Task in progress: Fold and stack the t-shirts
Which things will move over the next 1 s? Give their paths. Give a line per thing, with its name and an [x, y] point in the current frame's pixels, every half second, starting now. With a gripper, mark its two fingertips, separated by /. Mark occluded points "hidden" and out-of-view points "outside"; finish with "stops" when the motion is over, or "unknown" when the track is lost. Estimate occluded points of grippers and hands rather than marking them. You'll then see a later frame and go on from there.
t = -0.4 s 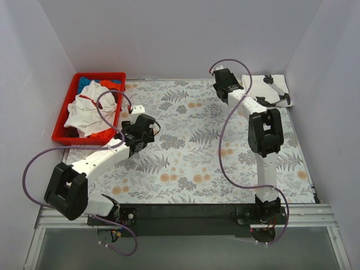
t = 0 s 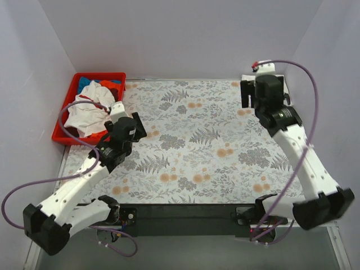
robot's left gripper: [123, 131]/[140, 125] [104, 145]/[120, 135] [104, 151]/[119, 142]
robot's right gripper: [249, 96]/[272, 94] [262, 139]/[286, 140] [256, 144]/[278, 145]

